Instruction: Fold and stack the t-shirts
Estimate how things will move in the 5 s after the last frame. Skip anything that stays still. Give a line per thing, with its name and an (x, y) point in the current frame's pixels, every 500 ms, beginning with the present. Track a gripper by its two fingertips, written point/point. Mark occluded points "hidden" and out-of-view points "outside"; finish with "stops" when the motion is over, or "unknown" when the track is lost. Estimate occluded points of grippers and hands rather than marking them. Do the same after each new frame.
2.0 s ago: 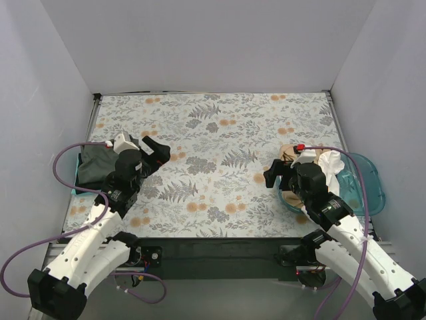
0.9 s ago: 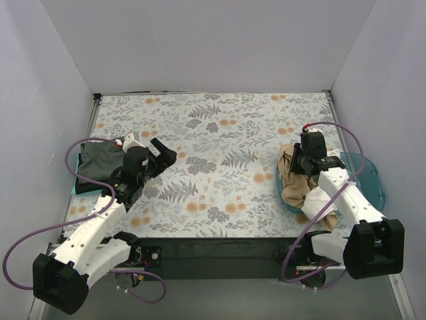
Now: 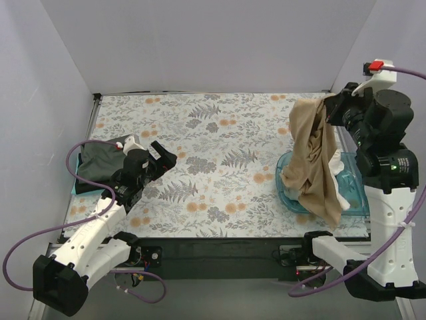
tan t-shirt: (313, 162) (291, 123) (253, 124) (211, 155) (212, 162) (212, 160) (212, 160) (212, 160) (213, 160) (216, 160) (218, 160)
robot's left gripper: (158, 168)/(176, 156) (158, 168)/(176, 156) (159, 168)/(176, 156) (159, 179)/(175, 163) (162, 188)/(177, 172) (174, 196)/(191, 183) (176, 201)/(195, 189) (176, 201)/(194, 188) (176, 202)/(195, 190) (199, 203)/(218, 197) (201, 207)/(215, 204)
robot's right gripper: (327, 98)/(327, 98) (321, 45)/(321, 45) (260, 61)/(260, 61) (217, 108)/(217, 108) (208, 138)/(226, 131) (237, 193)/(253, 184) (227, 196)/(238, 188) (222, 191)/(230, 186) (228, 187)/(228, 187) (248, 168)/(248, 168) (249, 176)/(249, 176)

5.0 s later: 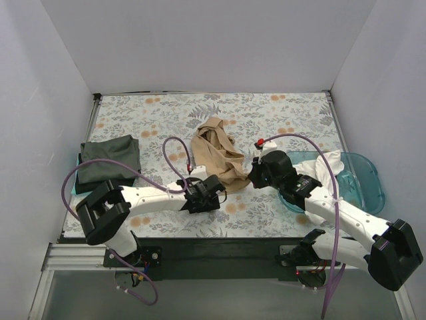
tan t-shirt: (218, 160) (218, 161) (218, 162) (219, 161) (207, 142) (205, 146) (209, 115) (212, 65) (210, 139) (209, 149) (212, 152)
robot's left gripper: (200, 208)/(215, 205) (202, 202)/(205, 201) (198, 195)/(200, 195) (186, 162)/(187, 161) (129, 103)/(130, 102) (144, 62)/(146, 61) (157, 30)/(159, 29) (133, 34)/(134, 34) (157, 194)/(158, 193) (159, 208)/(160, 207) (152, 214)/(160, 195)
robot's right gripper: (249, 175)/(249, 175) (249, 178)/(249, 178) (251, 178)/(251, 178) (254, 154)/(254, 154) (299, 98)/(299, 98) (290, 56)/(290, 56) (270, 29)/(270, 29) (296, 36)/(296, 36) (261, 184)/(261, 184) (261, 194)/(261, 194) (259, 199)/(267, 197)

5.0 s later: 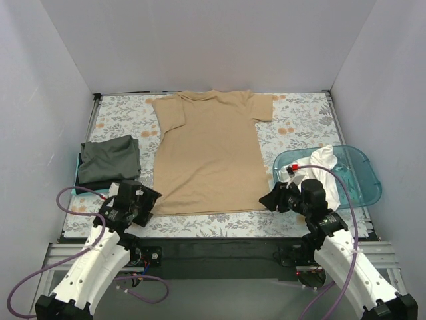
tan t-shirt: (212, 153) (212, 153) (212, 153) (214, 152) (227, 146) (233, 141) (234, 141) (234, 141) (228, 143) (220, 146) (217, 147)
robot's left gripper: (152, 214)/(160, 195) (155, 183)/(167, 164) (166, 180)/(181, 165) (181, 190)/(196, 175) (228, 191)/(244, 179) (227, 185)/(245, 173) (186, 146)/(204, 133) (180, 141)/(197, 131) (171, 151)/(187, 139) (160, 171)/(177, 157) (155, 157)/(166, 148)
robot's right gripper: (259, 199)/(267, 197) (255, 175)/(272, 170) (234, 182)/(254, 178) (236, 165)/(255, 165) (228, 136)/(245, 134) (237, 123)/(254, 119) (241, 133)/(260, 129) (245, 148)/(264, 146) (244, 143)/(262, 141) (249, 126)/(266, 124) (255, 129)/(273, 126)

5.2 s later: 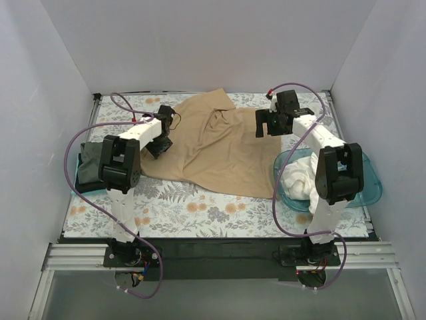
tan t-shirt: (217, 147) (218, 147) (219, 147) (213, 149) (209, 151) (209, 151) (208, 153) (207, 155) stops
robot's left gripper: (156, 158)/(163, 152) (155, 160)/(156, 159) (154, 183)/(155, 182) (146, 217)/(155, 207) (155, 192)/(170, 175) (162, 189)/(173, 178) (166, 193)/(167, 191) (166, 198)/(168, 196) (173, 201)/(174, 200) (176, 217)/(180, 215) (174, 216)/(196, 207)
robot's right gripper: (257, 135)/(276, 133) (263, 143)/(284, 141) (259, 154)/(280, 152) (258, 168)/(280, 165) (253, 170)/(274, 165) (259, 175)/(280, 171) (263, 177)/(285, 173) stops

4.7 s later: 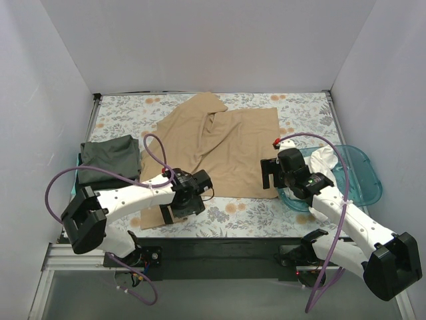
tan t-shirt: (206, 157) (206, 157) (206, 157) (205, 156) (204, 155) (203, 150) stops
robot's left gripper: (173, 222)/(195, 213) (165, 179)/(184, 166) (163, 156)/(180, 143) (159, 133)/(175, 121) (159, 125)/(175, 115) (144, 124)/(159, 111) (134, 126)/(149, 113) (138, 133)/(153, 119) (161, 180)/(180, 165) (147, 210)/(163, 191) (141, 226)/(156, 209)
robot's right gripper: (264, 179)/(286, 175) (257, 172)/(279, 167) (247, 152)/(268, 147) (257, 128)/(277, 126) (255, 127)/(273, 124) (256, 122)/(273, 119) (254, 118)/(271, 116) (252, 117)/(270, 114) (241, 173)/(261, 169) (251, 174)/(271, 172) (253, 175)/(273, 171)

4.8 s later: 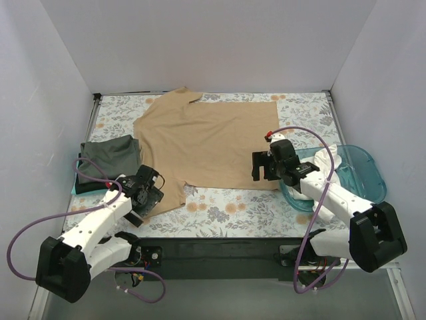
tan t-shirt: (202, 147) (203, 146) (204, 146) (204, 145) (204, 145) (204, 145) (205, 148) (206, 151) (206, 146) (204, 141) (204, 137)
robot's left gripper: (142, 221)/(158, 202) (145, 222)/(155, 211) (151, 207)/(152, 205) (146, 199)/(147, 198) (147, 194)/(147, 193) (144, 187)/(144, 186) (139, 189)/(140, 188) (133, 201)/(134, 199) (144, 176)/(145, 175) (151, 145)/(152, 144) (155, 131)/(156, 130)
robot's right gripper: (253, 173)/(274, 171) (249, 186)/(267, 176) (248, 190)/(264, 175) (255, 192)/(268, 177) (261, 189)/(268, 180) (268, 184)/(270, 182) (259, 194)/(259, 194) (259, 207)/(259, 207) (259, 186)/(259, 186) (262, 166)/(262, 166) (264, 153)/(264, 153)

